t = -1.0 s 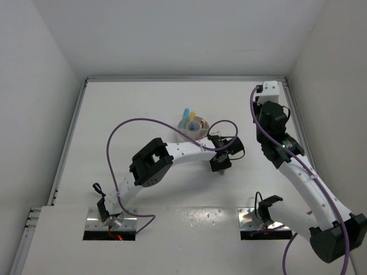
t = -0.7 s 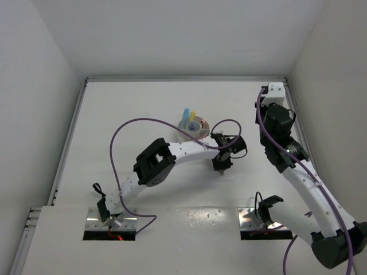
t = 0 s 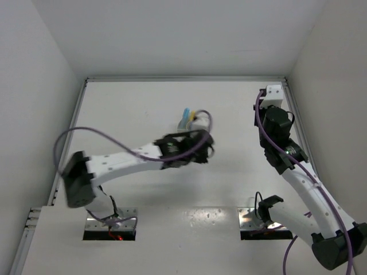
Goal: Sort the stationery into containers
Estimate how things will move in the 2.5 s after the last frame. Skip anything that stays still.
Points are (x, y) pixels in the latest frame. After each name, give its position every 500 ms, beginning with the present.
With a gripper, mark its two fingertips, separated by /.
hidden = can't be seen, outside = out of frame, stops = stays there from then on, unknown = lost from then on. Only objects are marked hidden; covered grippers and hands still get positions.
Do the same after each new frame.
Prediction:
small white eraser: hidden (172, 131) (179, 133) (187, 137) stops
robot's left gripper: (203, 153)/(207, 154) (169, 124)/(172, 123) (179, 131)/(182, 129) (185, 135)/(188, 133) (185, 134)/(190, 130) (183, 124)/(183, 124)

